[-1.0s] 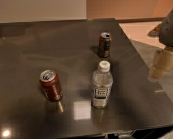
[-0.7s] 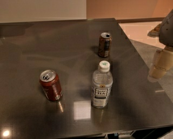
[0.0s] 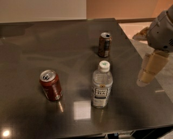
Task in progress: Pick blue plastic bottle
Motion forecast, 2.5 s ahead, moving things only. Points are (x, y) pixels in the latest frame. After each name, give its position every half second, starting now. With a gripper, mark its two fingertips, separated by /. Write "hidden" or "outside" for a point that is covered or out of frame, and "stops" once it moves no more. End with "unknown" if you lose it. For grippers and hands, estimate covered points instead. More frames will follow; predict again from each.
clear plastic tea bottle: (102, 86) (102, 86) (102, 86) (102, 86) (101, 85) (102, 78)
robot gripper: (140, 84)/(133, 38) (128, 93)/(118, 45) (117, 101)/(106, 53) (109, 103)/(101, 59) (101, 93)/(103, 68) (102, 86)/(104, 62)

